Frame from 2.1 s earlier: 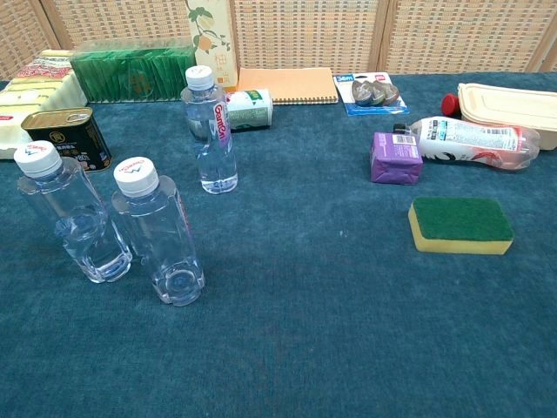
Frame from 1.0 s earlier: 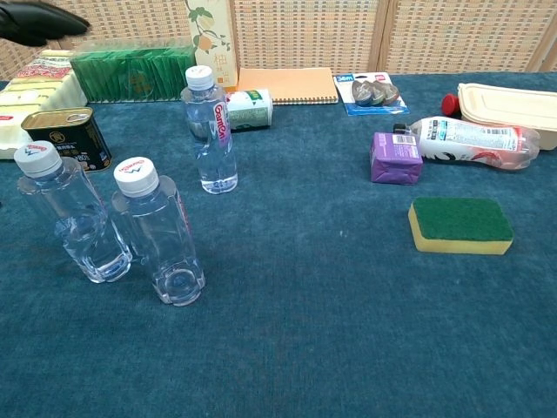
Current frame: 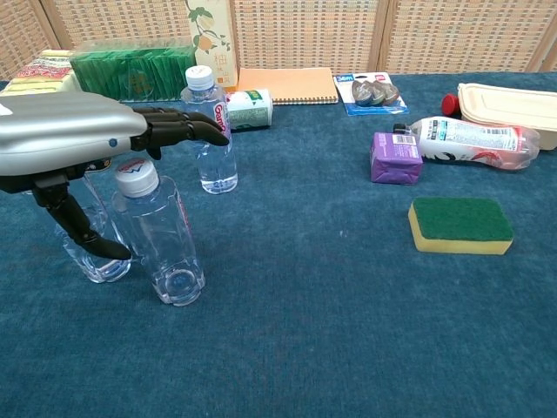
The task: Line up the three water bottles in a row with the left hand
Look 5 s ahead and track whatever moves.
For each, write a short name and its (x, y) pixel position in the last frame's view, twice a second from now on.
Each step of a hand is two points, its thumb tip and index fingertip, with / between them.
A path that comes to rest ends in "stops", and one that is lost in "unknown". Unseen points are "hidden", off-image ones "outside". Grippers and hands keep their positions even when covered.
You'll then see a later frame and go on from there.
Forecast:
clear water bottle, nearly empty: (160, 232) (168, 223) (195, 192) (286, 133) (350, 152) (349, 167) stops
left robot hand: (130, 255)/(228, 142) (149, 237)/(204, 184) (182, 206)/(223, 161) (276, 148)/(315, 98) (347, 165)/(383, 114) (341, 178)/(394, 114) (334, 170)/(398, 87) (301, 117)/(360, 41) (206, 53)/(254, 0) (97, 70)/(133, 5) (14, 128)/(48, 56)

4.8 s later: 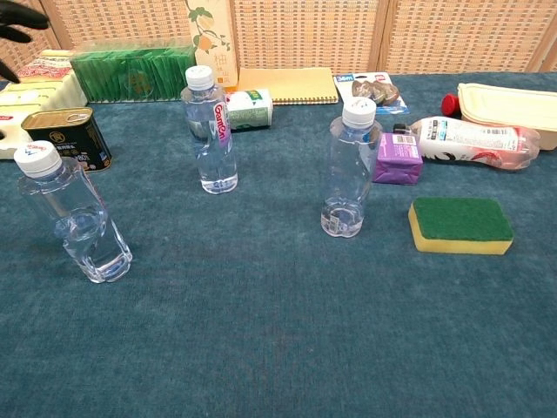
clear water bottle, partly filled: (74, 212) (74, 212) (76, 212) (92, 210) (130, 165) (203, 141) (250, 145) (270, 158) (282, 167) (272, 164) (272, 164)
left robot hand: (19, 82)/(49, 22) (5, 198)/(46, 108) (39, 261)/(89, 144) (98, 234)/(132, 181) (149, 179)/(166, 143) (224, 151)/(225, 115) (271, 153)/(266, 111) (291, 165)/(285, 121) (302, 179)/(298, 128) (280, 179)/(285, 90) (248, 151)/(254, 46)

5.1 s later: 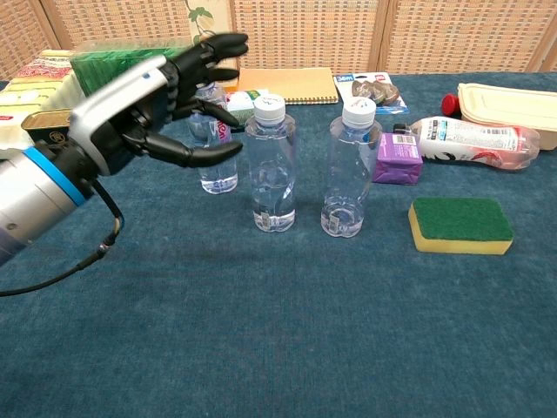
clear water bottle with red logo: (211, 131) (211, 131) (211, 131) (211, 131) (211, 131) (203, 127) (191, 133) (183, 151) (191, 158) (196, 162) (195, 163)
left robot hand: (242, 145)/(247, 37) (153, 38)/(139, 0) (133, 85)/(121, 0) (188, 140)/(181, 67) (225, 141)/(216, 79) (220, 125)/(227, 98) (208, 132)/(218, 116) (200, 152)/(213, 146) (209, 156)/(220, 152) (214, 162)/(228, 118) (209, 181)/(215, 107)

